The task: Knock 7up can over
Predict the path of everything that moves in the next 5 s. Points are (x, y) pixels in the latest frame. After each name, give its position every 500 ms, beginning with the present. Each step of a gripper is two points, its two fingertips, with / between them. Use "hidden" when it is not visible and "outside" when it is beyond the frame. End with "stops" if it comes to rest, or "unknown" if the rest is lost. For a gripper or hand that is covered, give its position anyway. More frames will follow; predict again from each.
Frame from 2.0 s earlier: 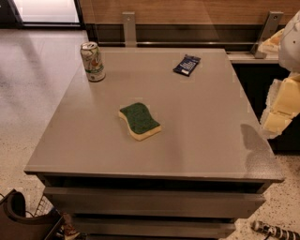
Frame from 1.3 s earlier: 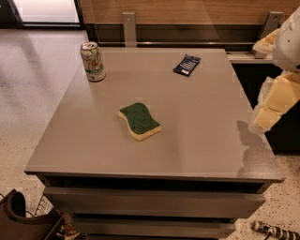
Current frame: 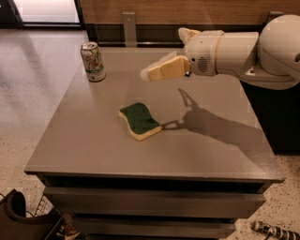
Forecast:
7up can: (93, 62) (93, 62) (93, 62) (93, 62) (93, 62) (93, 62) (93, 62) (93, 62) (93, 62) (89, 63) (86, 65)
robot gripper: (143, 75)/(181, 30) (137, 72)/(177, 27) (130, 69)/(169, 27) (119, 65)/(157, 29) (101, 64)/(137, 32) (89, 70)/(125, 38) (79, 75)/(116, 45) (74, 75)/(112, 46) (72, 75)/(107, 47) (77, 67)/(94, 52) (76, 66)/(89, 54)

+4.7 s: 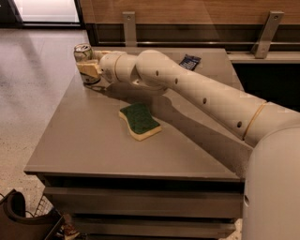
7up can: (87, 64) (85, 65) (87, 64) (94, 59) (100, 58) (105, 60) (106, 64) (106, 68) (105, 73) (96, 77) (94, 78)
robot gripper: (77, 66)/(91, 54) (76, 66)/(88, 55) (77, 65)/(90, 53) (84, 61)/(95, 49) (90, 62)/(100, 49) (96, 65)/(104, 52) (97, 68)/(105, 56) (97, 73)/(104, 61) (97, 78)/(104, 65) (88, 84)/(96, 71) (86, 86)/(93, 73)

